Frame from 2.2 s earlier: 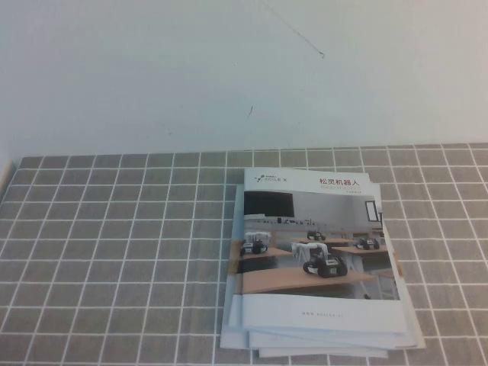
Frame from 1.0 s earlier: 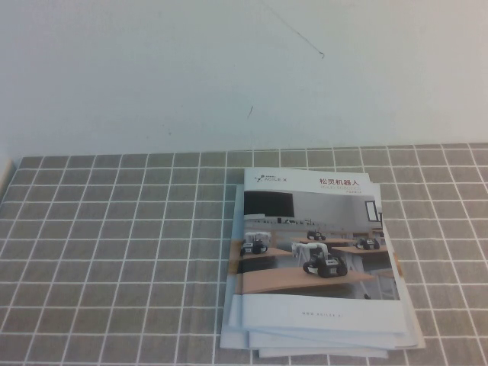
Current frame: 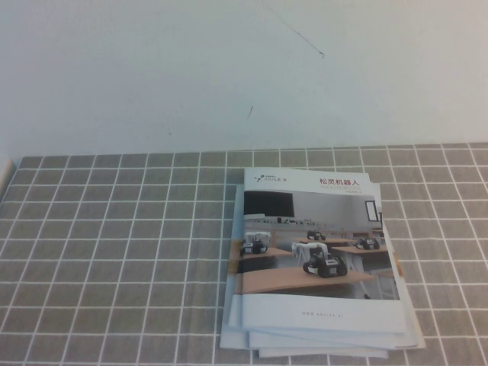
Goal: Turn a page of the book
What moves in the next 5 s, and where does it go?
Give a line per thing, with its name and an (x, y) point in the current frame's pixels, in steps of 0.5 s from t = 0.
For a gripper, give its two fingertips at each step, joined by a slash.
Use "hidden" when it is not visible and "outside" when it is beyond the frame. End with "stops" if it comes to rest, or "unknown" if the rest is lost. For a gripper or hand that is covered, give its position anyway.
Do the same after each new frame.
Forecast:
white robot brochure: (316, 252) (316, 252) (316, 252) (316, 252) (316, 252) (316, 252) (314, 253) (314, 253) (314, 253) (312, 251) (308, 241)
robot's left gripper: outside outside outside (70, 300)/(70, 300) (211, 229)/(211, 229) (246, 232)/(246, 232) (252, 258)/(252, 258) stops
robot's right gripper: outside outside outside outside outside (472, 272)/(472, 272) (408, 268)/(408, 268) (379, 255)/(396, 255) (370, 260)/(388, 263) (368, 258)/(385, 260) (361, 242)/(376, 245)

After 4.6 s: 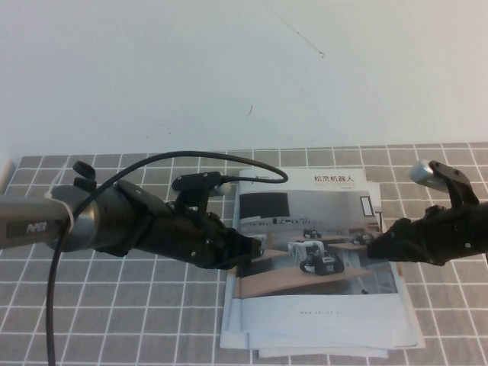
white robot brochure: (312, 251) (307, 238) (305, 232) (306, 244) stops
robot's right gripper: (367, 253)/(383, 255) (357, 236)/(371, 239) (352, 219)/(363, 220) (373, 226)/(389, 227) (360, 252)/(375, 255) (359, 252)/(374, 256) (329, 235)/(339, 240) (365, 246)/(377, 250) (366, 260)/(380, 263) (355, 249)/(368, 251) (368, 251)/(383, 252)

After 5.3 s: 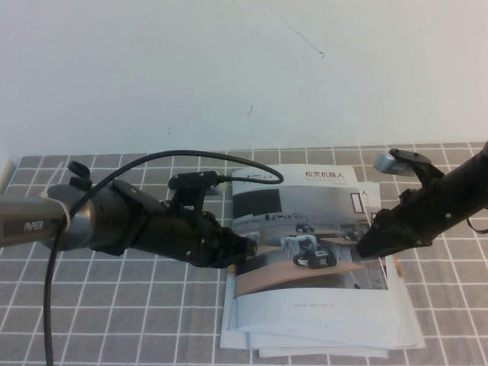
robot's right gripper: (360, 255)/(375, 254) (344, 251)/(359, 251) (364, 250)/(380, 250) (366, 250)/(381, 249) (354, 244)/(368, 244) (368, 249)/(383, 249) (360, 250)/(374, 250) (366, 253)/(380, 252) (361, 252)/(376, 252) (333, 239)/(344, 242) (345, 235)/(357, 237)

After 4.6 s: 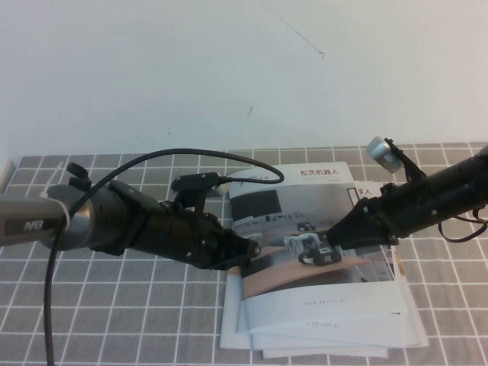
white robot brochure: (308, 245) (309, 245) (310, 245) (310, 245) (310, 245) (310, 246) (310, 246) (310, 244) (308, 239) (306, 232) (306, 227)
robot's right gripper: (329, 240)/(339, 243) (357, 243)/(370, 243) (373, 248)/(387, 246) (367, 251)/(380, 251) (358, 250)/(369, 251) (357, 243)/(369, 243) (374, 253)/(387, 253) (366, 254)/(379, 255) (351, 240)/(362, 243) (337, 222)/(344, 227) (328, 193)/(334, 201)

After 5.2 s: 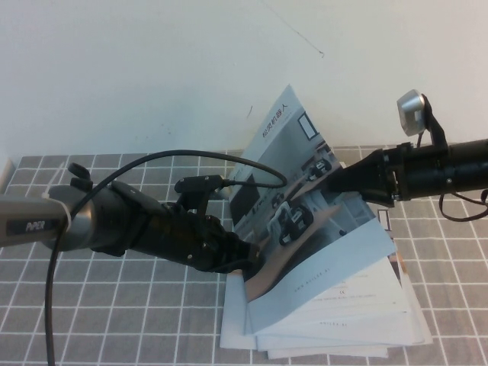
white robot brochure: (307, 225) (302, 226) (301, 224) (297, 227) (295, 226) (294, 225) (293, 224) (291, 227) (274, 229) (252, 223) (248, 217)
robot's left gripper: (259, 266)/(259, 266) (259, 266)/(259, 266) (256, 244)/(256, 244) (248, 191)/(248, 191) (224, 216)/(224, 216) (363, 286)/(363, 286) (368, 287)/(368, 287) (297, 236)/(297, 236) (228, 243)/(228, 243) (219, 248)/(219, 248) (212, 245)/(212, 245)
robot's right gripper: (328, 185)/(334, 192) (307, 170)/(312, 176) (305, 170)/(310, 176) (304, 163)/(308, 170) (302, 163)/(306, 170) (301, 157)/(305, 164) (300, 145)/(304, 153) (287, 149)/(291, 154) (300, 216)/(303, 215) (319, 270)/(319, 270) (346, 268)/(346, 268)

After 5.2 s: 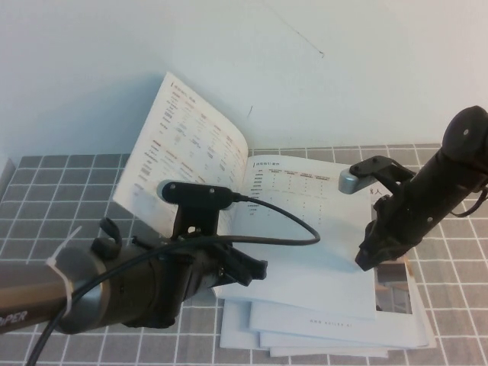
white robot brochure: (247, 215) (230, 217) (235, 214) (240, 211) (248, 218) (258, 229) (263, 238) (263, 228) stops
robot's left gripper: (228, 250)/(228, 250) (209, 287)/(209, 287) (241, 305)/(241, 305) (210, 269)/(210, 269) (200, 234)/(200, 234) (229, 190)/(229, 190) (238, 245)/(238, 245) (210, 192)/(210, 192) (12, 193)/(12, 193) outside outside
robot's right gripper: (361, 266)/(361, 265) (381, 262)/(381, 262) (313, 245)/(313, 245) (327, 277)/(327, 277) (359, 285)/(359, 285) (343, 249)/(344, 249) (344, 276)/(344, 275) (394, 163)/(394, 163) outside outside outside

